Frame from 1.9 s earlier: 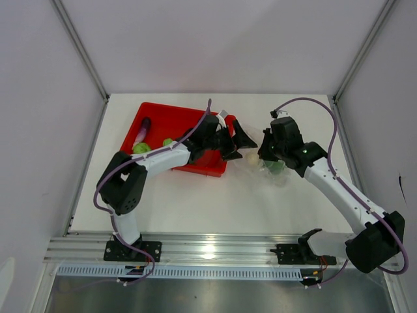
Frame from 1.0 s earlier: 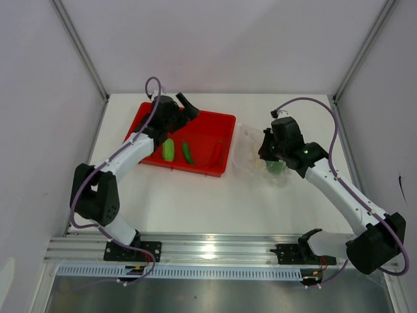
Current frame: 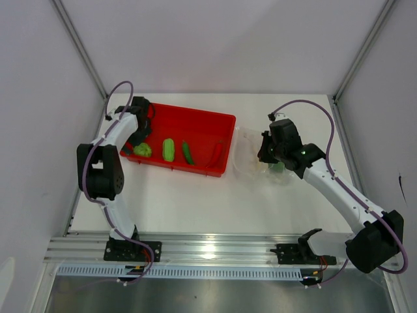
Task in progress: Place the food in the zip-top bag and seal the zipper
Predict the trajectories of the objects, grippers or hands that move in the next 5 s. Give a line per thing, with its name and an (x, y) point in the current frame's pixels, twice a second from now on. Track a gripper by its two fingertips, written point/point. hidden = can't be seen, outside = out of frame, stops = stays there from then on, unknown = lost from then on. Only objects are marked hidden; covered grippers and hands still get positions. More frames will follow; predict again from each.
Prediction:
round green vegetable: (142, 150) (145, 148) (146, 148) (145, 148) (150, 146) (151, 146) (153, 147) (186, 124) (233, 145) (247, 148) (252, 155)
robot's left gripper: (128, 155)/(142, 140) (131, 155)/(144, 141) (129, 153)/(141, 137) (136, 144)/(150, 129) (140, 152)/(154, 138) (144, 153)/(158, 140) (146, 151)/(156, 141) (166, 127)/(176, 116) (231, 148)/(241, 143) (243, 148)/(253, 144) (245, 154)/(256, 150)

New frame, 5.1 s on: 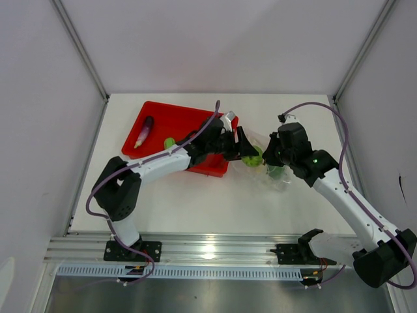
round green vegetable: (253, 156) (257, 159) (259, 163) (259, 164) stops
purple eggplant: (144, 132) (144, 132) (144, 132) (144, 132) (144, 132) (144, 132) (144, 132) (144, 132) (144, 132) (147, 131) (153, 129)
small cream-white food piece: (261, 168) (265, 174) (269, 177) (271, 177) (272, 177) (273, 176) stops
robot's left gripper: (247, 157)/(258, 154) (240, 156)/(257, 153) (213, 134)/(232, 129) (175, 124)/(192, 113) (155, 134)/(169, 120) (146, 125)/(163, 115) (140, 121)/(160, 117) (138, 126)/(157, 125) (139, 131)/(158, 132) (142, 131)/(158, 132) (150, 130)/(159, 131)

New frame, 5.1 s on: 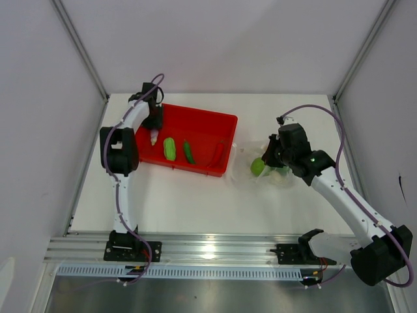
purple eggplant: (154, 128) (157, 128) (170, 123) (219, 144) (240, 169) (247, 174) (254, 166) (257, 157) (258, 156) (261, 155) hidden
small cream-white food piece: (275, 177) (274, 177) (274, 177) (274, 177) (274, 177) (274, 179) (273, 183) (269, 184) (267, 185) (264, 185) (269, 186)
dark green leafy vegetable: (281, 168) (281, 168) (281, 168) (281, 168) (281, 168) (281, 170) hidden hidden (278, 175) (276, 178) (281, 181)
robot's left gripper: (151, 130)/(159, 130) (154, 131)/(162, 132) (169, 126)/(176, 125) (225, 148)/(229, 146) (242, 173)/(245, 171) (247, 179)/(251, 176) (255, 170)/(258, 165) (257, 162)/(261, 157) (260, 162)/(264, 157) (260, 163)/(269, 155) (252, 163)/(266, 157)

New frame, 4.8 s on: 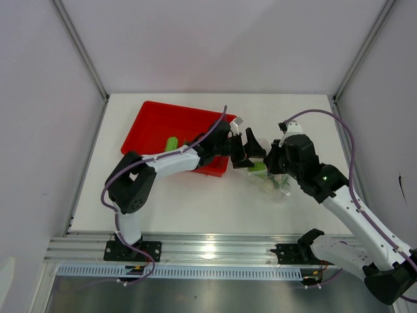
red chili pepper: (218, 155) (218, 155) (218, 155) (218, 155) (218, 155) (216, 155) (213, 156) (217, 138) (231, 168) (244, 174) (255, 173)
robot's left gripper: (255, 165)/(269, 157) (238, 151)/(254, 153) (198, 133)/(215, 131) (205, 150)/(216, 149) (209, 150)/(222, 150) (210, 155)/(221, 154) (213, 154)/(217, 154) (220, 131)/(223, 131) (236, 167)/(239, 167) (248, 179)/(251, 179) (263, 165)/(265, 163)
robot's right gripper: (265, 160)/(265, 160) (268, 159)/(268, 159) (269, 160)/(269, 160) (269, 159)/(269, 159) (269, 160)/(269, 160) (269, 160)/(269, 160) (268, 160)/(268, 160) (268, 160)/(268, 160) (266, 159)/(266, 159) (261, 164)/(261, 164) (259, 168)/(259, 168)

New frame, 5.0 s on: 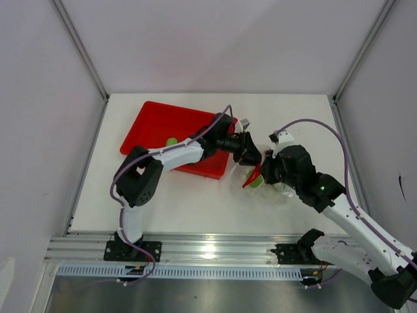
clear zip-top bag: (263, 174) (263, 174) (267, 184) (267, 180) (267, 178) stops
round green vegetable: (255, 179) (258, 175) (263, 186) (262, 180) (262, 177) (263, 177) (263, 177) (263, 177) (263, 177) (265, 178) (266, 179)
purple eggplant: hidden hidden (274, 185) (276, 182) (278, 180) (278, 179) stops
green chili pepper: (188, 154) (188, 154) hidden (188, 154) (188, 154) (188, 154) (188, 154) (188, 154) (193, 159) (216, 154) (240, 166)
small cream-white food piece: (270, 192) (274, 192) (263, 202) (269, 199) (273, 198) (274, 197) (274, 197) (274, 197) (274, 197) (279, 197) (281, 196)
dark green leafy vegetable: (284, 185) (285, 186) (280, 199) (285, 195) (288, 193) (289, 192) (289, 192) (289, 192) (289, 192) (292, 190) (294, 189)
robot's left gripper: (263, 164)/(266, 162) (264, 158)/(266, 155) (259, 167)/(271, 154) (247, 154)/(261, 150) (189, 121)/(209, 114) (177, 149)/(196, 143) (178, 152)/(196, 144) (181, 158)/(196, 151) (186, 157)/(191, 155) (216, 140)/(221, 138) (242, 159)/(246, 158)
robot's right gripper: (259, 169)/(259, 169) (257, 172)/(257, 172) (256, 169)/(256, 169) (264, 168)/(264, 168) (265, 167)/(265, 167) stops

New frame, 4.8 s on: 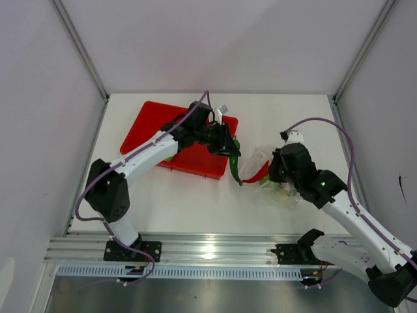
clear zip-top bag: (270, 178) (270, 177) (268, 177) (266, 184) (263, 186) (262, 187) (261, 189) (262, 188) stops
round green vegetable: (267, 179) (265, 179) (263, 181) (260, 188) (258, 187) (256, 186) stops
purple eggplant: (281, 179) (281, 178) (277, 177) hidden hidden (268, 187) (268, 187) (269, 186) (269, 184) stops
red chili pepper: (260, 174) (259, 173) (256, 177) (250, 186) (249, 180) (249, 175) (248, 179) stops
green chili pepper: (235, 163) (251, 173) (254, 182) stops
small cream-white food piece: (281, 196) (280, 196) (277, 197) (274, 203) (265, 203) (260, 204) (260, 207) (267, 206) (268, 205) stops
dark green leafy vegetable: (294, 189) (294, 189) (291, 190) (288, 196) (280, 199) (275, 200) (275, 202) (280, 198) (281, 196) stops
robot's left gripper: (236, 156)/(240, 155) (254, 167)/(258, 166) (258, 180)/(261, 179) (263, 181)/(266, 178) (263, 175)/(267, 172) (259, 174)/(263, 172) (251, 176)/(264, 172) (257, 166)/(265, 165) (210, 132)/(223, 129) (169, 134)/(184, 128) (160, 149)/(175, 142)
robot's right gripper: (268, 169)/(268, 169) (268, 169)/(268, 169) (270, 168)/(270, 168) (263, 178)/(263, 178) (262, 180)/(262, 180) (266, 170)/(266, 170) stops

